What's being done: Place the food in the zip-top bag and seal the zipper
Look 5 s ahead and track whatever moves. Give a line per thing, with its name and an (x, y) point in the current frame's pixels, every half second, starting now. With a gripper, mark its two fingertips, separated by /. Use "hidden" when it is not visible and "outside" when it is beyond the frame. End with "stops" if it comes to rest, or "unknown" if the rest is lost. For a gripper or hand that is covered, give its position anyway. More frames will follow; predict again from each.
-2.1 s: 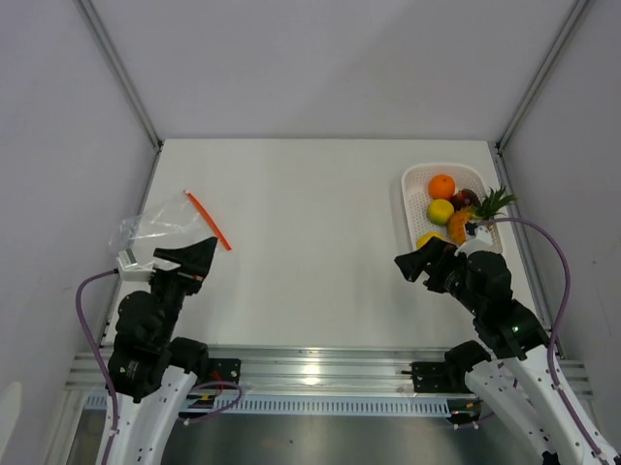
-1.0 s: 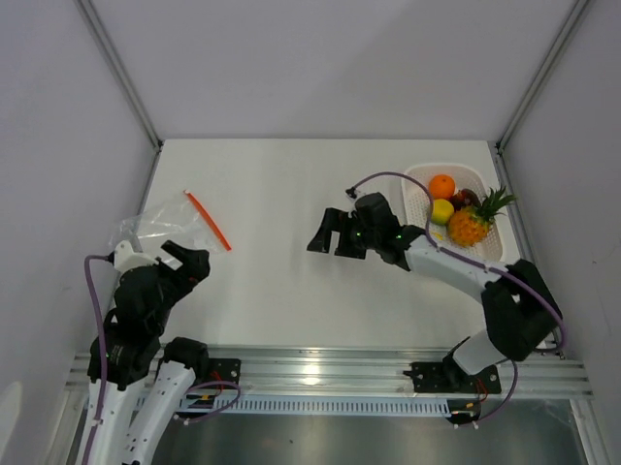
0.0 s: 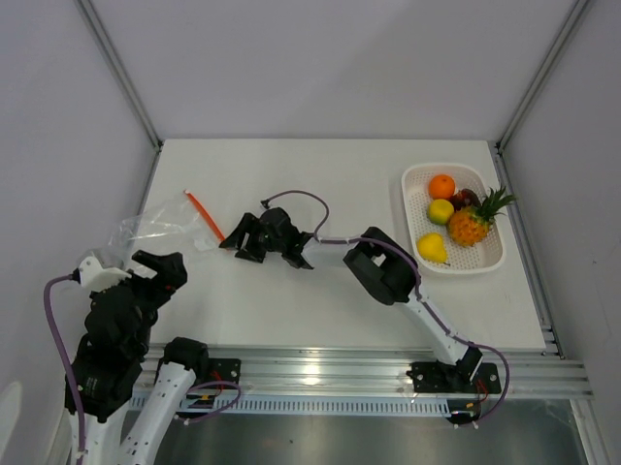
clear zip-top bag with orange zipper: (170, 231) (168, 229) (166, 227) (166, 225) (167, 224) (167, 224) (167, 224) (166, 230) (183, 237) (224, 248) (247, 263)
robot's left gripper: (148, 276)/(176, 253) (148, 276)/(176, 254) (147, 276)/(176, 254) (148, 274)/(177, 253) (148, 274)/(179, 254) (151, 273)/(183, 254) (157, 273)/(188, 255) (158, 273)/(188, 254) (162, 272)/(191, 256) (205, 269)/(226, 261) (238, 264)/(261, 255)
robot's right gripper: (221, 247)/(236, 255) (214, 242)/(225, 250) (215, 239)/(223, 246) (220, 240)/(220, 240) (242, 240)/(243, 241) (227, 210)/(241, 213) (223, 227)/(233, 227) (216, 243)/(218, 243) (232, 252)/(232, 252) (276, 255)/(276, 255) (293, 274)/(293, 274)

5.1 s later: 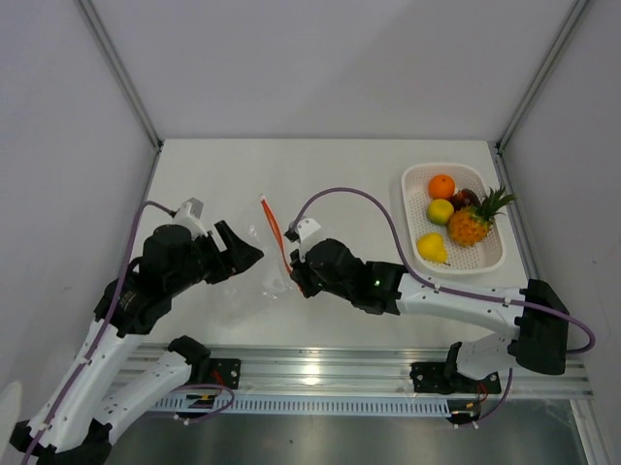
clear zip-top bag with orange zipper: (250, 265) (247, 278) (248, 278) (248, 280) (246, 283) (242, 287) (246, 286) (251, 285) (249, 283) (248, 280) (249, 277)
robot's left gripper: (239, 261)/(262, 252) (243, 258)/(268, 247) (245, 260)/(269, 250) (247, 255)/(271, 245) (252, 256)/(268, 249) (263, 253)/(264, 252) (262, 257)/(262, 257) (259, 261)/(259, 261) (261, 264)/(261, 264) (254, 268)/(254, 268) (247, 266)/(256, 267)
robot's right gripper: (291, 275)/(291, 275) (285, 286)/(285, 286) (287, 285)/(287, 285) (287, 286)/(287, 286) (287, 287)/(287, 287) (282, 288)/(282, 288) (279, 294)/(296, 281) (276, 275)/(310, 261) (265, 275)/(287, 267) (266, 271)/(266, 271) (260, 269)/(260, 269)

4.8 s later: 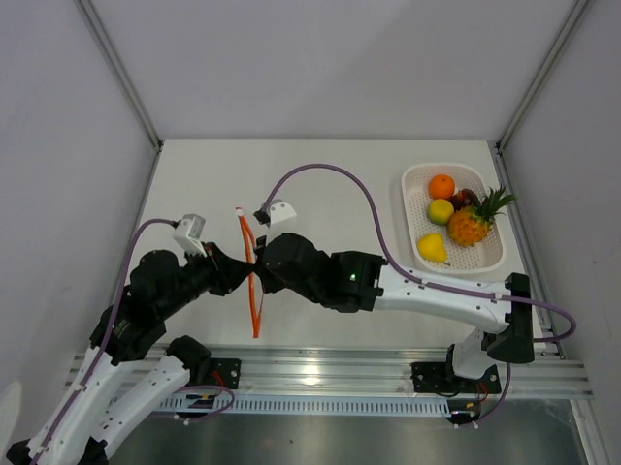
clear zip-top bag with orange zipper: (246, 277) (254, 276) (260, 274) (263, 271) (269, 271) (272, 270) (274, 263) (277, 259) (281, 257) (284, 256) (287, 255)
round yellow-green citrus: (441, 211) (441, 211) (441, 211) (441, 211) (441, 211) (441, 211) (441, 211) (441, 211) (438, 211) (432, 211) (426, 211)
robot's left gripper: (250, 265)/(254, 265) (250, 269)/(260, 270) (264, 271)/(265, 271) (242, 262)/(242, 262) (256, 267)/(256, 267) (267, 253)/(267, 253) (277, 246)/(277, 246) (284, 241)/(284, 241) (289, 241)/(289, 241) (291, 242)/(291, 242) (295, 240)/(295, 240)
robot's right gripper: (255, 267)/(255, 267) (262, 267)/(262, 267) (266, 268)/(266, 268) (312, 262)/(312, 262) (316, 265)/(319, 264) (304, 255)/(339, 245) (414, 191)/(449, 208) (463, 191)/(489, 214) (483, 198)/(504, 221) (479, 205)/(489, 216) (479, 196)/(488, 204)

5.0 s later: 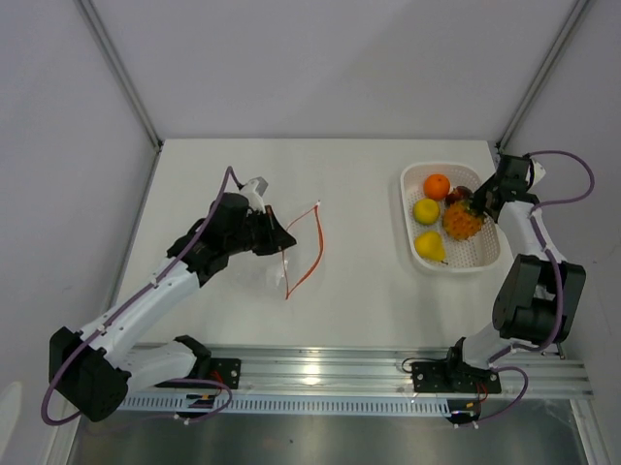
clear zip-top bag with orange zipper: (287, 255) (295, 249) (298, 251) (306, 249) (307, 251) (311, 251) (318, 251) (320, 251) (320, 251) (318, 254) (313, 256)
toy pineapple: (470, 214) (416, 188) (366, 201) (337, 215) (332, 220) (331, 207) (333, 217) (335, 226) (333, 235) (331, 242) (328, 244)
robot's left gripper: (294, 241)/(294, 241) (307, 234)/(307, 234) (315, 235)/(315, 235) (318, 231)/(318, 231) (319, 233)/(319, 233) (322, 231)/(322, 231) (324, 237)/(324, 237) (320, 239)/(320, 239) (304, 238)/(304, 238) (308, 232)/(308, 232) (314, 229)/(314, 229)
robot's right gripper: (479, 198)/(487, 206) (423, 169)/(432, 173) (368, 184)/(376, 181) (333, 205)/(341, 199) (335, 205)/(343, 201) (338, 194)/(346, 190) (340, 205)/(348, 202) (343, 217)/(352, 213) (334, 231)/(343, 226) (328, 246)/(337, 240) (325, 233)/(334, 230)

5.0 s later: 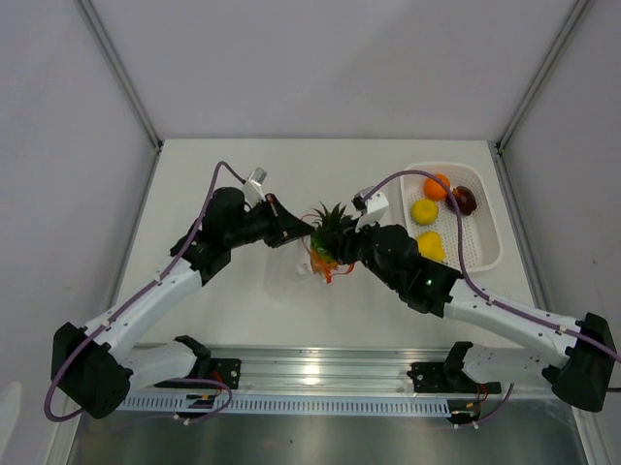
clear zip-top bag with orange zipper: (312, 256) (322, 262) (325, 260) (325, 260) (325, 258) (326, 253) (321, 237) (311, 254) (306, 260) (302, 274) (307, 272)
toy pineapple: (328, 244) (331, 268) (335, 262) (335, 262) (335, 261) (333, 257) (319, 248) (308, 267) (295, 278) (286, 291) (302, 284)
robot's left gripper: (314, 229)/(314, 229) (326, 240)/(326, 240) (328, 237)/(328, 237) (329, 237)/(329, 237) (329, 236)/(329, 236) (326, 241)/(326, 241) (303, 240)/(303, 240) (295, 255)/(295, 255) (295, 253)/(295, 253) (293, 255)/(293, 255) (294, 268)/(294, 268)
robot's right gripper: (325, 233)/(334, 230) (336, 226)/(362, 223) (393, 233)/(411, 237) (361, 272)/(375, 274) (347, 277)/(356, 278) (348, 264)/(348, 264) (348, 233)/(348, 233) (339, 243)/(339, 243) (338, 244)/(338, 244) (334, 252)/(334, 252) (332, 252)/(336, 251)

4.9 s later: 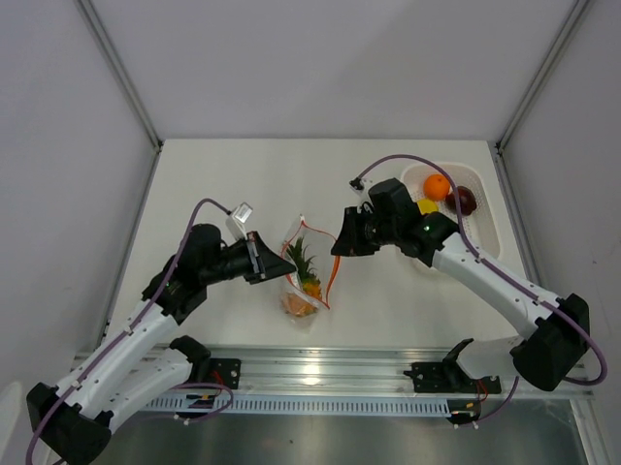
yellow pear: hidden hidden (430, 246) (430, 246) (430, 248) (435, 238) (440, 230) (441, 223) (442, 224) (440, 224) (445, 211)
robot's right gripper: (332, 252)/(335, 251) (349, 214)/(380, 214) (422, 194)/(455, 209) (421, 228)/(450, 245) (416, 246)/(444, 262) (418, 247)/(440, 259) (434, 239)/(439, 241) (430, 214)/(459, 228) (438, 214)/(465, 229) (438, 215)/(457, 226) (443, 194)/(463, 206)

